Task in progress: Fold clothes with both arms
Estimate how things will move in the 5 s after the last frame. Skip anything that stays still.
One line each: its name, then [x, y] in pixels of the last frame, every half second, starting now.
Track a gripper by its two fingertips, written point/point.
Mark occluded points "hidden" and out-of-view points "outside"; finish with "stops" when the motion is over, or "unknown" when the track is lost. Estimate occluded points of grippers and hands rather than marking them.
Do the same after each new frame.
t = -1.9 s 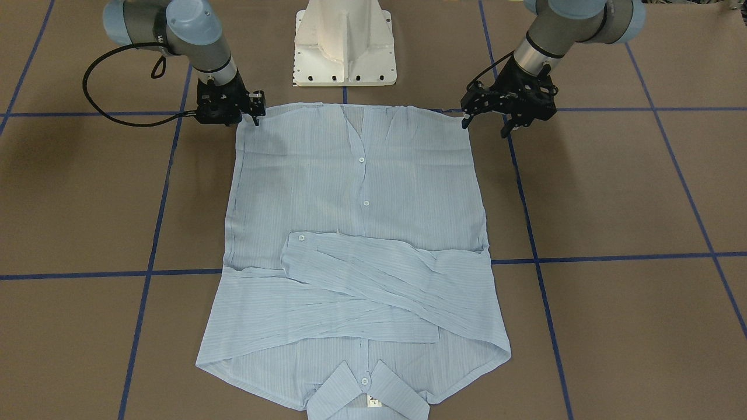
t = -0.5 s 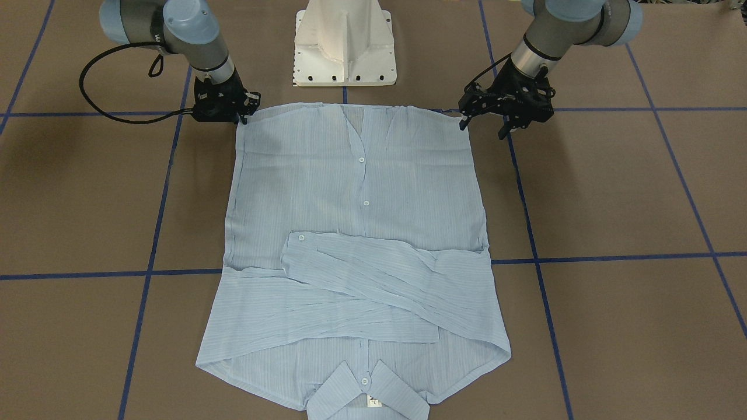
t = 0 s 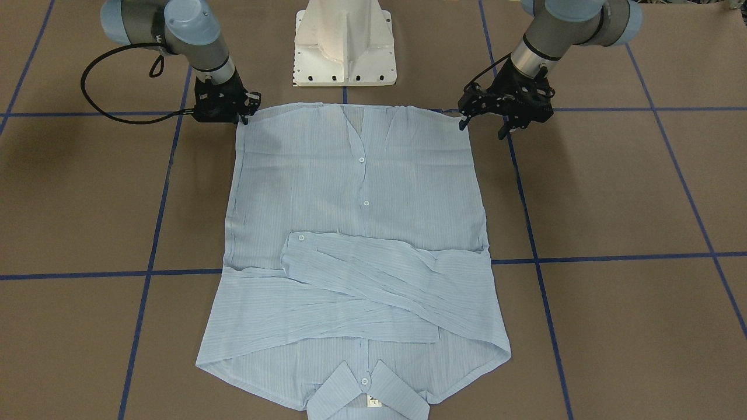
robot's left gripper: [497, 139]/[461, 130] [497, 139]/[461, 130] [497, 140]/[462, 132] [475, 123]/[442, 120] [474, 121]/[445, 121] [473, 126]/[451, 126] [469, 128]/[455, 129] [465, 129]/[459, 129] [463, 129]/[463, 129] stops
robot's right gripper: [245, 123]/[236, 123] [244, 122]/[238, 122] [245, 120]/[245, 120] [250, 113]/[250, 113] [251, 111]/[251, 111] [250, 112]/[250, 112] [248, 113]/[248, 113] [247, 114]/[247, 114] [249, 113]/[249, 113] [248, 114]/[248, 114] [240, 119]/[240, 119]

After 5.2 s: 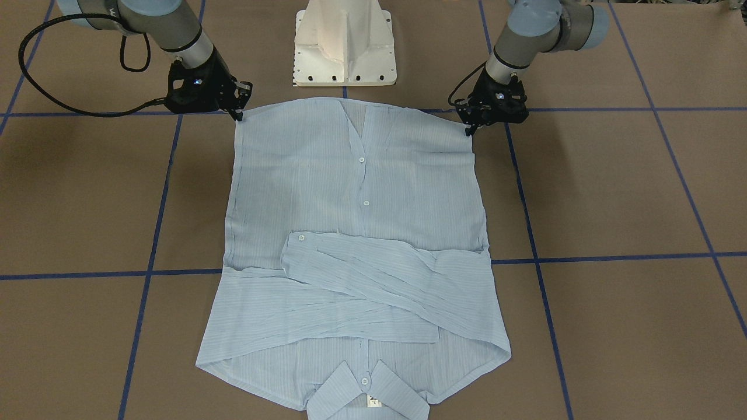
light blue shirt: [357, 258] [356, 257] [356, 261] [356, 265] [356, 267] [356, 283] [355, 300] [355, 312] stops
robot's left gripper: [467, 135]/[467, 135] [469, 135]/[469, 135] [472, 137]/[472, 137] [475, 139]/[474, 139] [477, 146]/[477, 146] [485, 165]/[484, 165] [502, 207]/[501, 207] [512, 252]/[511, 252] [522, 303]/[522, 303] [520, 323]/[519, 323] [518, 326]/[518, 326]
robot's right gripper: [239, 119]/[239, 119] [238, 120]/[238, 120] [227, 124]/[227, 124] [223, 128]/[223, 128] [219, 135]/[219, 135] [221, 156]/[221, 156] [195, 204]/[195, 204] [192, 261]/[192, 261] [200, 307]/[200, 307] [198, 319]/[198, 319] [196, 320]/[196, 320]

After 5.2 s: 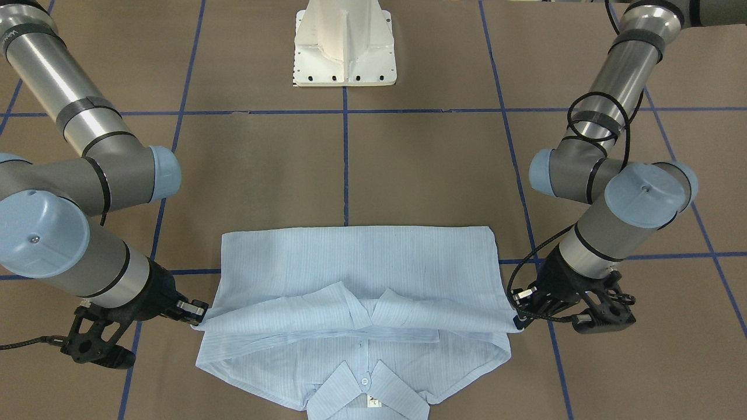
light blue shirt: [356, 316] [356, 316] [356, 316] [356, 316] [356, 316] [356, 316] [356, 316] [333, 298] [310, 277] [290, 230] [270, 183]
robot's left gripper: [518, 326]/[518, 326] [537, 324]/[508, 326] [545, 319]/[505, 324] [544, 318]/[505, 323] [545, 318]/[506, 322] [547, 317]/[508, 322] [547, 317]/[508, 322] [548, 314]/[508, 318] [553, 304]/[515, 308] [557, 298]/[519, 301] [560, 293]/[522, 296]
robot's right gripper: [198, 321]/[197, 321] [213, 328]/[182, 321] [234, 286]/[191, 282] [244, 243]/[206, 242] [241, 242]/[212, 241] [236, 243]/[216, 243] [228, 242]/[227, 242] [214, 227]/[214, 227] [193, 169]/[193, 169] [210, 72]/[209, 72] [243, 18]/[232, 23]

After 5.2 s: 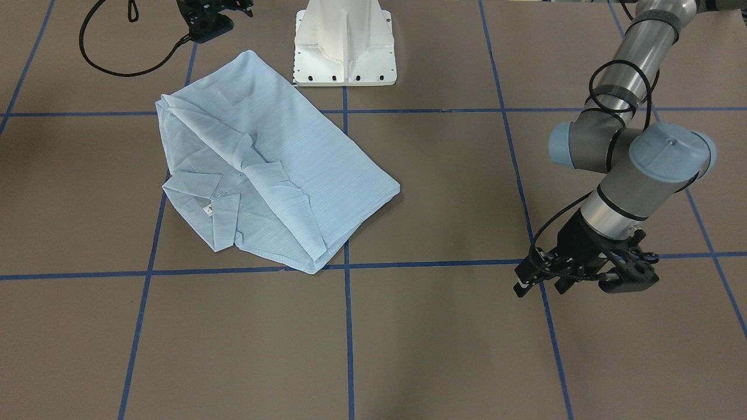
light blue shirt: [263, 167] [263, 167] [263, 167] [263, 167] [263, 167] [266, 169] [274, 174] [283, 180] [296, 196] [311, 217] [327, 239]
robot's left gripper: [557, 292]/[519, 294] [493, 246]/[458, 248] [429, 192]/[396, 198] [411, 186]/[381, 192] [402, 183]/[377, 188] [399, 183]/[377, 187] [389, 185]/[386, 186] [403, 201]/[402, 201] [425, 272]/[425, 272] [411, 331]/[411, 331] [416, 342]/[416, 342]
robot's right gripper: [249, 16]/[231, 24] [259, 41]/[225, 56] [246, 76]/[210, 89] [243, 87]/[206, 100] [242, 89]/[205, 102] [241, 91]/[204, 103] [240, 93]/[203, 105] [239, 97]/[202, 108] [241, 99]/[204, 111] [237, 107]/[199, 118] [235, 114]/[197, 124]

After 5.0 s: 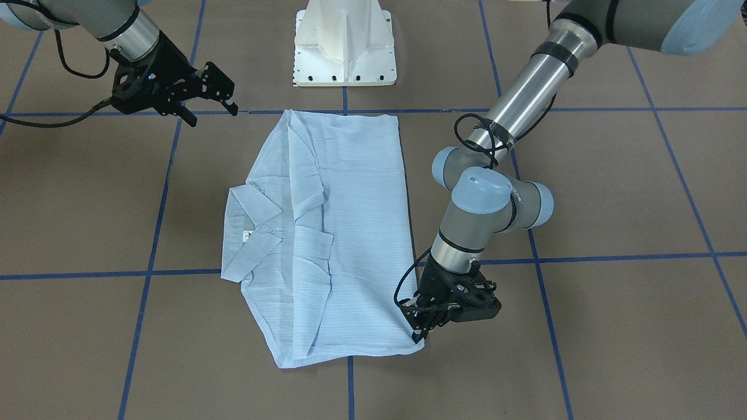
robot's left gripper: [417, 342]/[417, 342] [434, 350]/[424, 351] [494, 307]/[458, 310] [518, 249]/[484, 247] [522, 243]/[488, 240] [521, 243]/[488, 241] [520, 243]/[486, 241] [517, 244]/[483, 242] [517, 245]/[483, 243] stops
robot's right gripper: [235, 115]/[197, 125] [240, 121]/[202, 131] [268, 137]/[227, 144] [302, 149]/[261, 156] [312, 137]/[275, 145] [309, 138]/[273, 145] [305, 140]/[269, 148] [278, 153]/[241, 161] [244, 155]/[205, 164] [278, 166]/[239, 176] [304, 192]/[266, 204]

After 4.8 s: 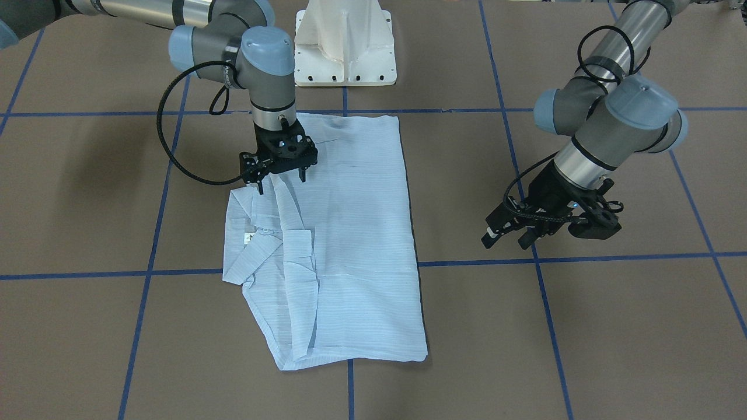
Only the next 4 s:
robot's left gripper: [519, 247]/[485, 246] [521, 250]/[487, 249] [520, 251]/[486, 250] [516, 254]/[482, 253] [515, 254]/[481, 253] [512, 252]/[477, 251] [471, 217]/[437, 213] [425, 151]/[391, 150] [410, 127]/[379, 128]
robot's right gripper: [298, 180]/[260, 191] [303, 198]/[267, 211] [296, 205]/[258, 218] [281, 213]/[242, 226] [219, 233]/[175, 248] [206, 227]/[159, 245] [220, 205]/[174, 221] [236, 168]/[193, 179] [251, 152]/[209, 162]

